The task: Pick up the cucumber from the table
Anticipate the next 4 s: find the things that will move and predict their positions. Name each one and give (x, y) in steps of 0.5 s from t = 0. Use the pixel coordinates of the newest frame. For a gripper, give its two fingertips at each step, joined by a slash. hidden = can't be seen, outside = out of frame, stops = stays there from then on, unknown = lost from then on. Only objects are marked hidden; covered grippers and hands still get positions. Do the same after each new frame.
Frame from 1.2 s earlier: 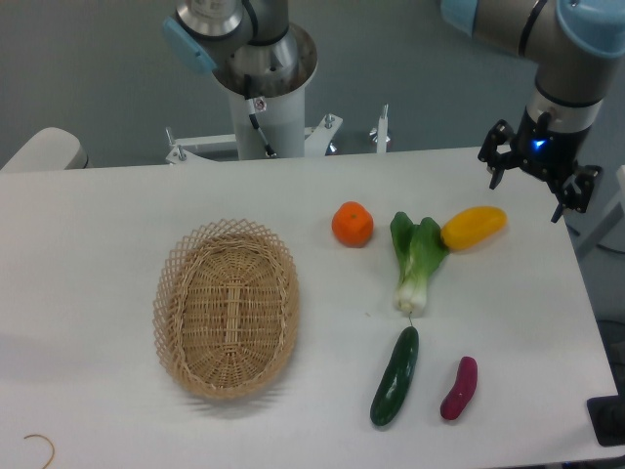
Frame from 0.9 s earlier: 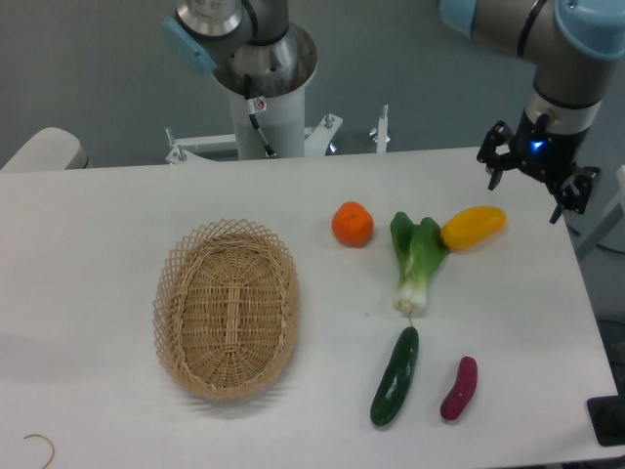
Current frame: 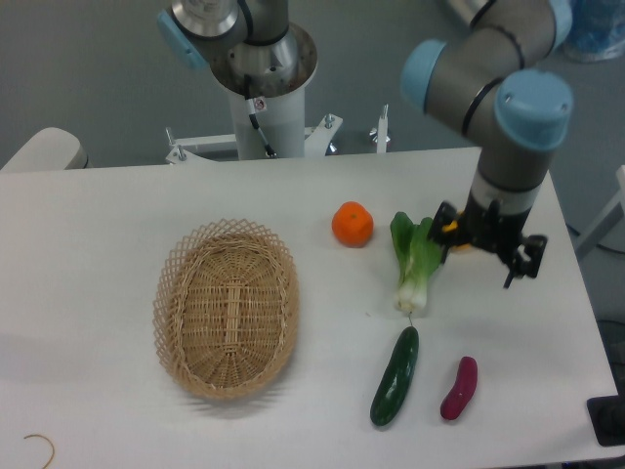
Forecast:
dark green cucumber: (396, 376) (396, 376) (396, 376) (398, 377) (401, 378) (416, 362) (445, 323) (465, 295) (476, 280)
gripper: (505, 281)/(447, 259) (465, 337)/(408, 324) (436, 358)/(383, 344) (434, 364)/(383, 349) (418, 363)/(400, 358) (423, 361)/(407, 357) (469, 308)/(450, 302) (497, 266)/(478, 258) (500, 261)/(481, 253)

